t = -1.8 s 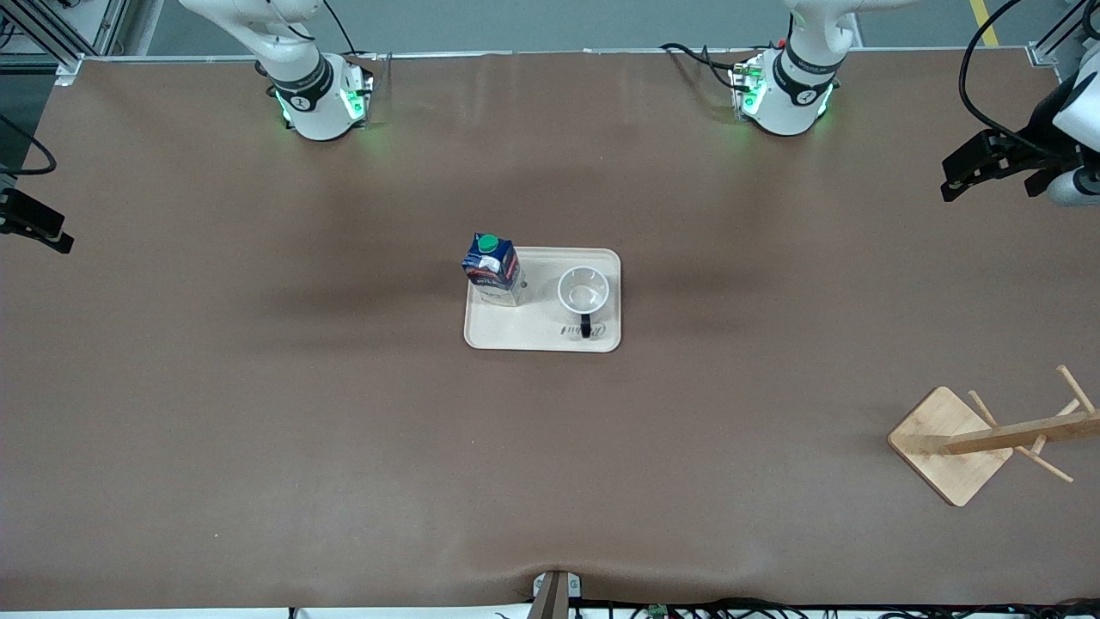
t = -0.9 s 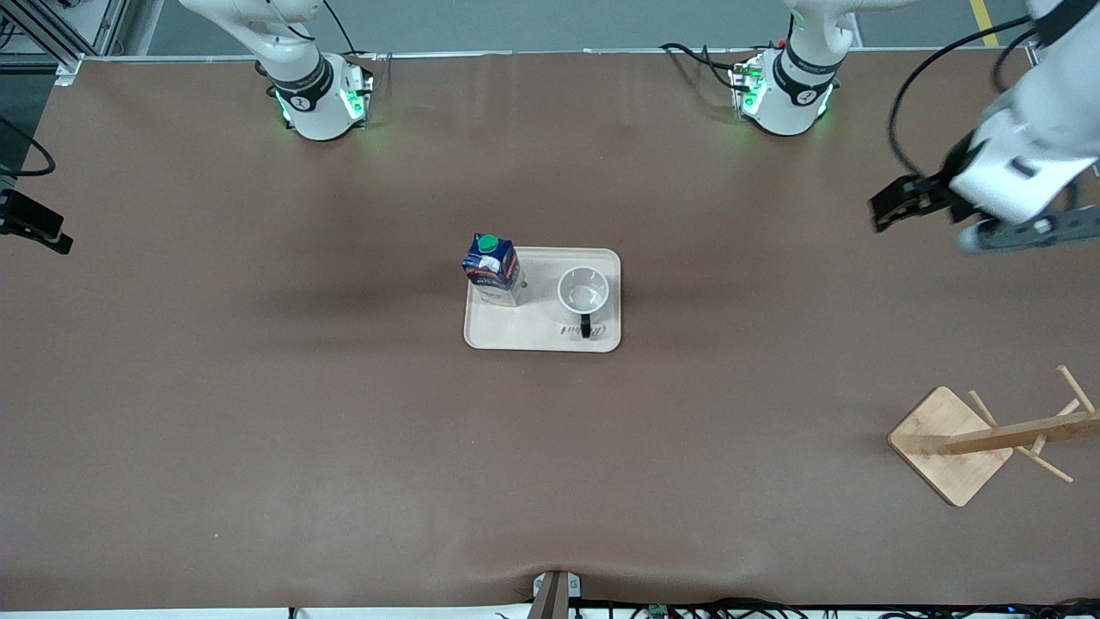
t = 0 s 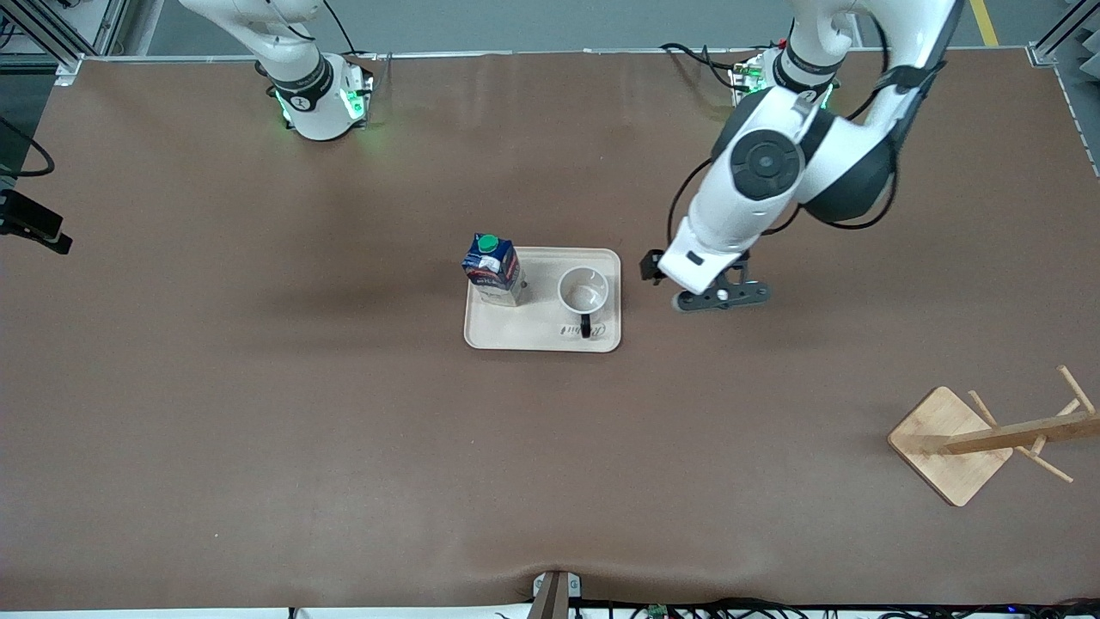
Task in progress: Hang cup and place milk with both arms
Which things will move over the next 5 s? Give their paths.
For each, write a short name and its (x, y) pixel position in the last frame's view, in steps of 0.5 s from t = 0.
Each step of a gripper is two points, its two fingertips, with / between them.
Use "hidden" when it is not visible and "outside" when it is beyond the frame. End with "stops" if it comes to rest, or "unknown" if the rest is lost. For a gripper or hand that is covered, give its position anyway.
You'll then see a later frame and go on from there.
white smiley mug: (583, 294) (583, 294) (583, 294) (583, 294) (594, 297) (617, 305) (716, 305) (854, 300) (926, 298) (992, 298) (1021, 318)
robot's left gripper: (657, 279)/(709, 273) (610, 283)/(656, 280) (594, 291)/(631, 288) (597, 288)/(613, 287) (605, 294)/(608, 293) (623, 299)/(627, 299) (741, 300)/(745, 300) (891, 296)/(896, 297) (985, 296)/(989, 297) (1036, 298)/(1041, 300) (1064, 321)/(1069, 323)
robot's right gripper: outside/(65, 247) outside/(66, 248) outside/(69, 251) outside/(73, 252) outside/(72, 252) outside/(72, 252) (5, 248)/(78, 252) (26, 262)/(95, 265) (64, 282)/(128, 284) (169, 295)/(223, 299) (289, 276)/(343, 285)

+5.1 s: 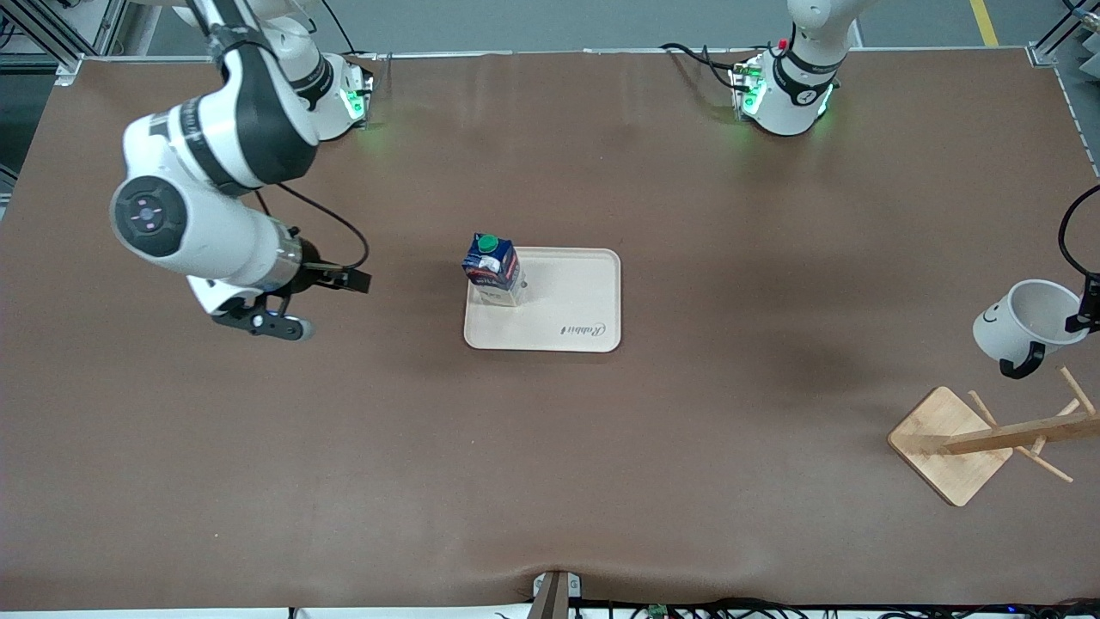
white smiley mug: (1028, 323) (1035, 335) (1048, 333) (1055, 338) (1040, 374) (1028, 397) stops
blue milk carton: (493, 270) (493, 270) (493, 270) (493, 270) (465, 275) (380, 291) (264, 311) (205, 322) stops
robot's left gripper: (1067, 327)/(1072, 329) (1074, 339)/(1078, 341) (1092, 337)/(1097, 339) outside outside (1082, 345)/outside (1061, 302)/outside (1022, 279)/(1094, 289) (1001, 267)/(1074, 271) (966, 262)/(1044, 264) (946, 236)/(1025, 231)
robot's right gripper: (311, 274)/(363, 285) (401, 255)/(453, 269) (452, 248)/(501, 261) (462, 256)/(508, 268) (456, 262)/(489, 272) (340, 271)/(375, 280) (183, 302)/(217, 307) (154, 322)/(187, 324) (156, 321)/(188, 324) (154, 320)/(193, 323) (145, 318)/(195, 322)

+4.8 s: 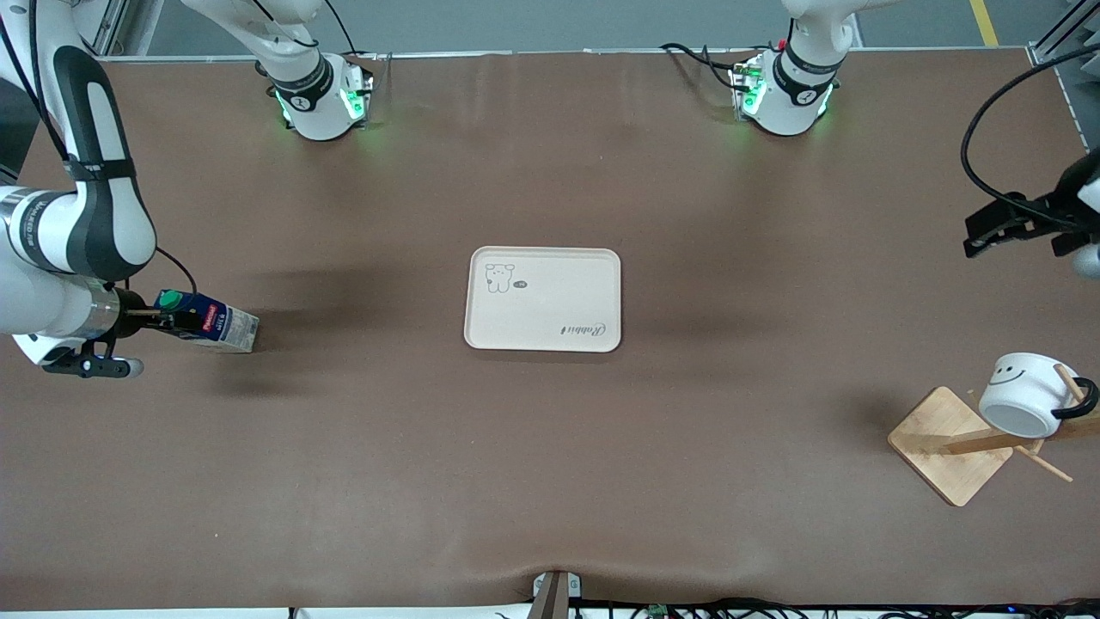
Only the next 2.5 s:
robot's left gripper: (966, 249)/(1046, 248) (923, 215)/(1000, 209) (931, 195)/(1003, 187) stops
robot's right gripper: (147, 320)/(197, 323) (136, 302)/(188, 306) (73, 299)/(136, 303) (57, 273)/(132, 271) (6, 211)/(88, 202) (39, 205)/(114, 196)

